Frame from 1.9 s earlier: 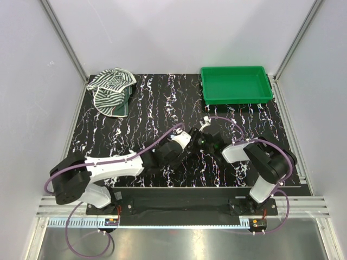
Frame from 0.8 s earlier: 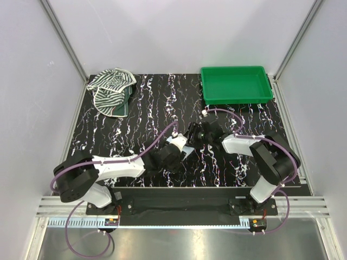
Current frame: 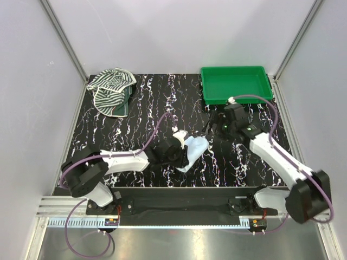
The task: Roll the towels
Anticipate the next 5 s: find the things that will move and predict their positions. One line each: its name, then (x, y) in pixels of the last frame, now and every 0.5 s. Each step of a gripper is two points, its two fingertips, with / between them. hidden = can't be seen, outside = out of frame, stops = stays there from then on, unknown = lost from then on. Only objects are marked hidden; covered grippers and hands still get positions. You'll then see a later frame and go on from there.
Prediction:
light blue rolled towel: (192, 153) (191, 152) (187, 152) (184, 151) (187, 138) (215, 82) (217, 76) (214, 80) (208, 84) (202, 86) (202, 86)
green plastic tray: (236, 85) (236, 85) (236, 85) (236, 85) (236, 85) (236, 85) (236, 85) (235, 85) (231, 86) (226, 87) (226, 87)
robot's left gripper: (184, 161)/(188, 162) (185, 161)/(189, 160) (181, 162)/(183, 160) (178, 163)/(180, 159) (172, 160)/(180, 155) (153, 152)/(167, 152) (143, 146)/(159, 150) (139, 145)/(155, 150) stops
robot's right gripper: (203, 131)/(218, 136) (202, 148)/(213, 154) (188, 151)/(197, 156) (181, 150)/(186, 153) (182, 139)/(184, 140) (213, 83)/(215, 84) (216, 76)/(218, 77) (211, 84)/(212, 85) (203, 86)/(205, 87) (199, 85)/(206, 88) (202, 83)/(211, 87)

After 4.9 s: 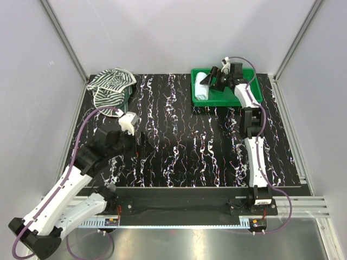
green and white striped towel: (112, 92) (112, 92) (112, 92) (112, 92) (112, 92) (113, 91) (131, 104) (158, 126) stops
robot's left gripper: (137, 143)/(154, 148) (136, 143)/(153, 148) (127, 139)/(146, 139) (114, 128)/(129, 119) (111, 122)/(122, 111) (120, 111)/(120, 110) (163, 125)/(164, 125) (169, 132)/(185, 125) (161, 118)/(175, 119) (164, 124)/(175, 128) (160, 125)/(170, 129)
robot's right gripper: (201, 84)/(210, 88) (204, 73)/(215, 76) (203, 73)/(216, 76) (185, 127)/(198, 128) (190, 134)/(202, 135) (190, 137)/(203, 138) (198, 142)/(212, 144) (202, 153)/(216, 158) (195, 152)/(209, 157) stops

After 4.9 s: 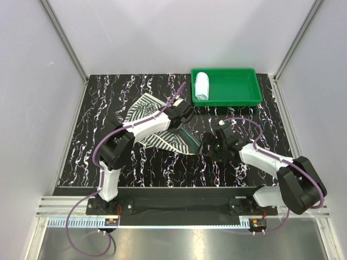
green and white striped towel: (159, 127) (159, 127) (159, 127) (159, 129) (159, 130) (159, 129) (169, 126) (183, 112) (181, 132) (184, 144) (184, 145)
robot's left gripper: (160, 125)/(170, 129) (163, 125)/(171, 128) (165, 124)/(165, 124) (152, 108)/(152, 108) (146, 118)/(146, 118) (126, 111)/(126, 111) (97, 100)/(98, 99) (100, 82)/(100, 82) (113, 148)/(114, 147) stops
robot's right gripper: (197, 153)/(211, 159) (197, 155)/(212, 160) (197, 154)/(211, 160) (191, 146)/(203, 151) (191, 145)/(192, 145) (203, 141)/(203, 141) (247, 96)/(247, 96) (257, 84)/(257, 84) (247, 145)/(247, 145) (243, 148)/(246, 152) (239, 143)/(248, 157)

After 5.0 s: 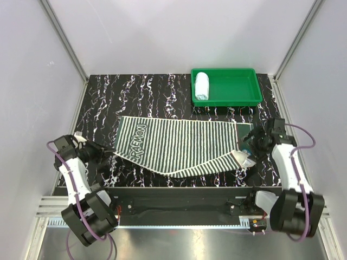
green and white striped towel: (184, 145) (184, 145) (184, 145) (184, 145) (184, 145) (184, 145) (184, 145) (184, 143) (186, 138) (185, 135) (185, 134)
robot's left gripper: (114, 150)/(115, 149) (114, 149)/(114, 149) (113, 148)/(113, 148) (113, 148)/(114, 147) (114, 148)/(114, 147) (114, 148)/(114, 147) (114, 148)/(114, 147) (114, 147)/(114, 146) (112, 134)/(113, 133) (120, 128)/(120, 127) (121, 121)/(121, 120)
robot's right gripper: (239, 143)/(248, 156) (236, 141)/(245, 153) (239, 134)/(247, 147) (231, 145)/(238, 158) (234, 146)/(239, 156) (240, 146)/(245, 156) (241, 154)/(241, 154) (250, 144)/(250, 144) (252, 137)/(252, 137) (252, 127)/(252, 127) (251, 126)/(251, 126)

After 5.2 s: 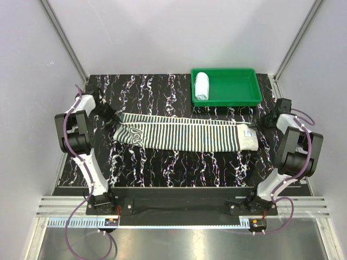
robot's left gripper: (121, 123)/(122, 122) (118, 118)/(122, 113) (106, 129)/(119, 116) (121, 133)/(131, 125) (118, 138)/(128, 127) (111, 137)/(123, 125) (191, 102)/(210, 107) (229, 140)/(241, 154) (177, 127)/(194, 136) (130, 121)/(150, 124) (126, 127)/(145, 128)
robot's right gripper: (250, 127)/(250, 127) (249, 122)/(249, 122) (255, 104)/(261, 115) (244, 129)/(244, 129) (244, 137)/(244, 137) (245, 128)/(249, 138) (281, 86)/(291, 104) (275, 104)/(286, 122) (253, 135)/(258, 148) (254, 140)/(258, 150) (257, 143)/(259, 150)

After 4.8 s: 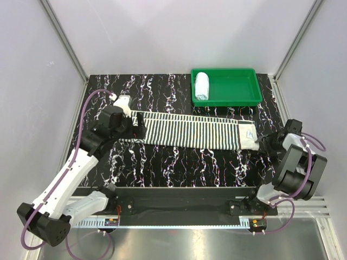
green and white striped towel: (186, 131) (186, 131) (186, 131) (186, 131) (182, 130) (171, 128) (160, 128) (154, 129) (149, 129) (147, 129) (146, 129)
robot's left gripper: (126, 127)/(146, 129) (125, 127)/(144, 128) (124, 126)/(143, 127) (123, 126)/(142, 127) (122, 126)/(141, 126) (118, 126)/(137, 125) (112, 128)/(131, 126) (97, 129)/(117, 124) (95, 130)/(115, 124) (92, 131)/(113, 124) (97, 131)/(117, 125)
robot's right gripper: (256, 142)/(259, 151) (255, 143)/(257, 150) (254, 141)/(256, 150) (254, 147)/(254, 147) (251, 125)/(251, 125) (203, 107)/(203, 107) (158, 106)/(158, 106) (137, 119)/(137, 119) (133, 121)/(133, 121) (111, 130)/(124, 131) (141, 121)/(155, 124)

